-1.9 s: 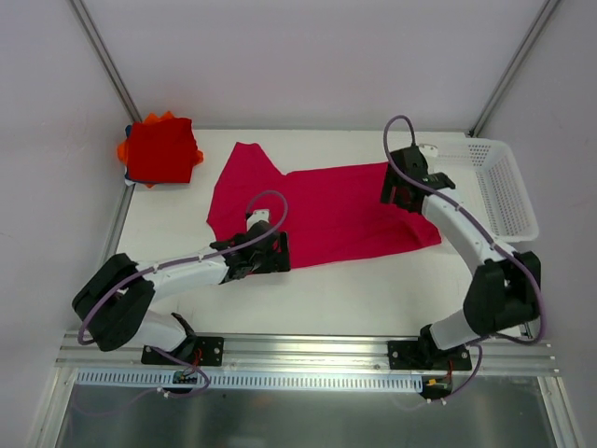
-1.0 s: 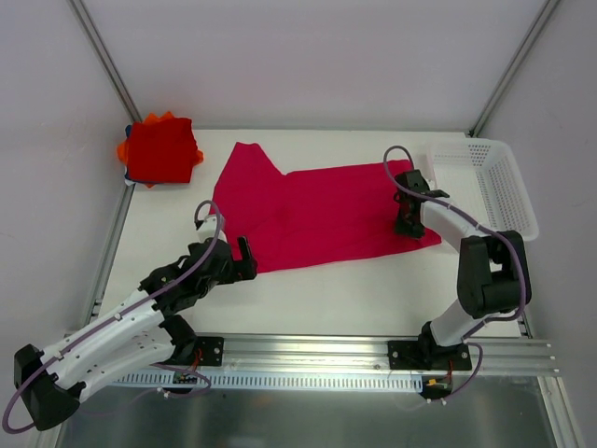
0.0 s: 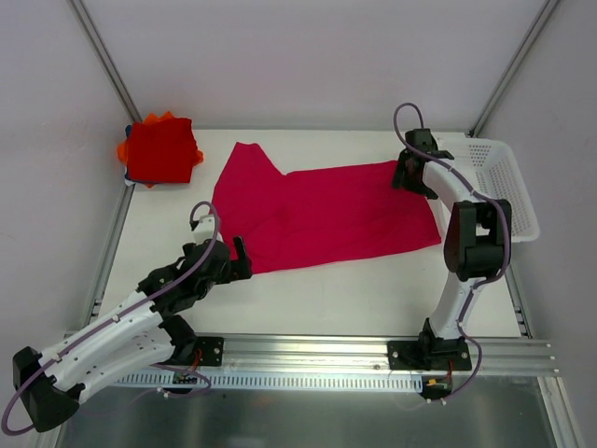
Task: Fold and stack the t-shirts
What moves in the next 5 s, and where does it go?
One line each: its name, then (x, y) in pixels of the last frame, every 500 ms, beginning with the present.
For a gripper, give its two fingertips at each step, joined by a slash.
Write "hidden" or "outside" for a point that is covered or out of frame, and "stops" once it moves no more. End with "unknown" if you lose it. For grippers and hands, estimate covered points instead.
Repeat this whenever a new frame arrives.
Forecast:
robot's left gripper: (216, 264)/(249, 261) (206, 216)/(237, 206) (212, 161)/(240, 154) (206, 141)/(231, 135) (221, 156)/(239, 143) (234, 160)/(247, 145) (243, 159)/(243, 158) stops
robot's right gripper: (401, 190)/(427, 197) (372, 158)/(402, 163) (353, 198)/(380, 206) (338, 221)/(366, 224) (360, 228)/(390, 230) (368, 238)/(399, 241) (373, 240)/(404, 244) (361, 174)/(388, 182) (385, 160)/(411, 169) (393, 164)/(420, 171) (390, 167)/(414, 173)

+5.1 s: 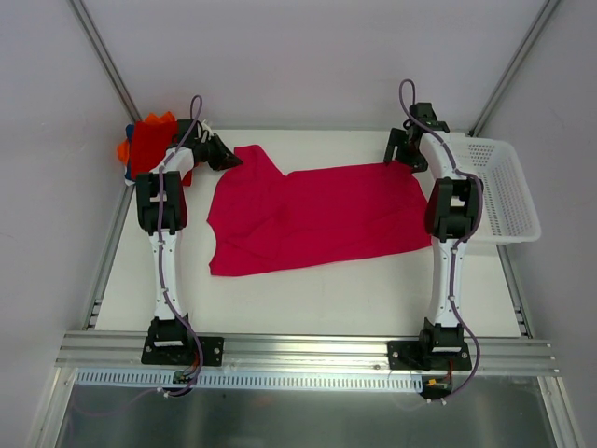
crimson t-shirt: (312, 215) (312, 215) (314, 212) (317, 208) (320, 218) (321, 225) (322, 229) (319, 232) stops
robot's left gripper: (243, 163)/(243, 162) (243, 162)/(243, 162) (240, 157)/(240, 157) (234, 130)/(234, 130) (248, 171)/(249, 170) (242, 199)/(243, 199) (235, 215)/(236, 215) (218, 228)/(218, 228) (190, 234)/(222, 229) (198, 221)/(229, 211) (242, 244)/(267, 238)
robot's right gripper: (390, 167)/(414, 173) (410, 174)/(410, 174) (408, 175)/(408, 175) (422, 172)/(422, 172) (422, 198)/(422, 198) (425, 217)/(425, 217) (430, 228)/(430, 228) (431, 236)/(431, 237) (408, 225)/(437, 237) (421, 216)/(455, 227) (400, 231)/(436, 238)

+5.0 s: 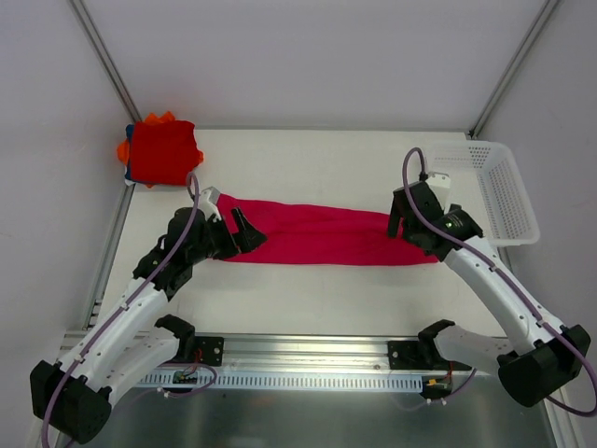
crimson t-shirt: (316, 234) (316, 234) (316, 234) (317, 233) (319, 227) (319, 215) (318, 199) (317, 193) stops
robot's left gripper: (240, 242)/(265, 236) (239, 274)/(266, 265) (230, 267)/(258, 254) (229, 247)/(255, 231) (240, 228)/(241, 227) (241, 190)/(242, 190) (250, 145)/(269, 132) (244, 125)/(263, 109) (285, 237)/(312, 229) (323, 258)/(353, 249) (357, 267)/(374, 261)
robot's right gripper: (400, 228)/(437, 236) (398, 247)/(434, 254) (407, 250)/(445, 259) (413, 251)/(450, 258) (409, 247)/(446, 252) (400, 245)/(435, 247) (396, 244)/(430, 244) (393, 251)/(427, 252) (401, 251)/(437, 256) (407, 257)/(444, 264) (408, 258)/(444, 266)

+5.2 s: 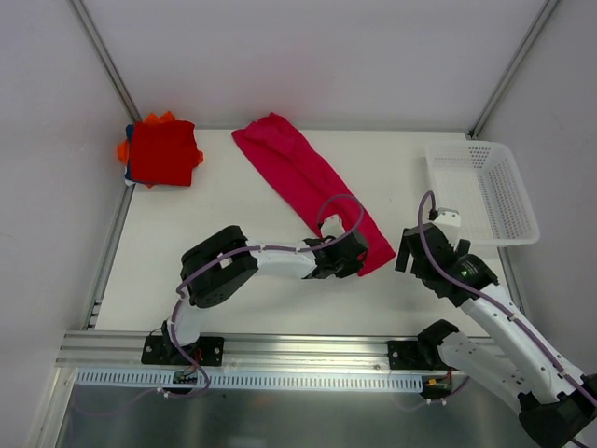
crimson t-shirt: (317, 193) (297, 211) (284, 219) (279, 219) (278, 220) (278, 221) (277, 222) (280, 228) (283, 235) (282, 228) (280, 213)
robot's left gripper: (358, 268)/(358, 268) (315, 292)/(316, 292) (261, 290)/(263, 289) (232, 289)/(265, 284) (232, 297)/(263, 291) (236, 301)/(248, 298) (238, 301)/(251, 297) (249, 298)/(250, 298) (261, 306)/(262, 306) (267, 294)/(268, 294) (261, 255)/(262, 254)
robot's right gripper: (408, 259)/(444, 266) (407, 259)/(443, 266) (350, 272)/(382, 268) (311, 303)/(339, 290) (292, 317)/(320, 308) (280, 311)/(306, 305) (292, 310)/(298, 308) (294, 309)/(294, 309) (302, 328)/(302, 328) (314, 311)/(314, 311) (308, 271)/(308, 271)

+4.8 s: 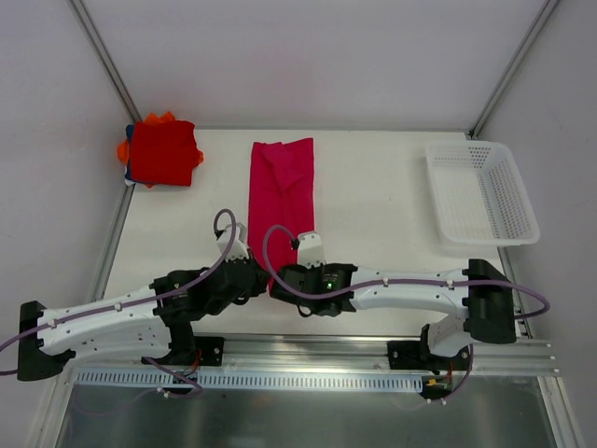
crimson t-shirt: (281, 219) (279, 207) (280, 203) (281, 199) (281, 199) (281, 199) (281, 199) (281, 199) (281, 201) (282, 204) (284, 208)
robot's left gripper: (268, 273)/(268, 273) (252, 229)/(253, 229) (252, 218)/(253, 218) (249, 211)/(265, 205) (233, 200)/(261, 188) (229, 260)/(257, 249) (232, 264)/(258, 252) (237, 259)/(261, 247) (239, 255)/(263, 242) (240, 255)/(262, 241) (247, 258)/(260, 249)
robot's right gripper: (311, 287)/(311, 287) (302, 242)/(302, 242) (302, 225)/(302, 225) (294, 217)/(323, 210) (299, 219)/(329, 212) (309, 257)/(340, 252) (303, 265)/(333, 263) (301, 250)/(329, 251) (294, 237)/(309, 240) (306, 253)/(307, 253) (304, 254)/(305, 255)

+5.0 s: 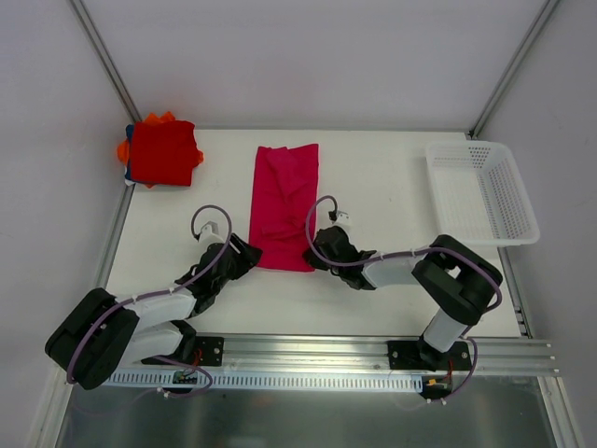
crimson t-shirt: (284, 208) (284, 209) (294, 226) (300, 228) (302, 216) (297, 212) (294, 216) (294, 222) (294, 227) (291, 212) (291, 200)
robot's left gripper: (247, 258)/(260, 249) (261, 262)/(262, 261) (266, 260)/(267, 259) (264, 250)/(264, 249) (277, 215)/(278, 215) (272, 187)/(274, 186) (279, 190)/(282, 189) (267, 188)/(272, 187) (269, 178)/(270, 178) (265, 177)/(265, 176) (267, 183)/(267, 183)
robot's right gripper: (304, 254)/(305, 255) (303, 255)/(304, 255) (307, 283)/(308, 283) (311, 275)/(312, 275) (317, 246)/(318, 246) (317, 214)/(318, 214) (300, 242)/(301, 243) (301, 248)/(302, 248) (317, 238)/(318, 239) (299, 203)/(300, 203) (314, 180)/(315, 181)

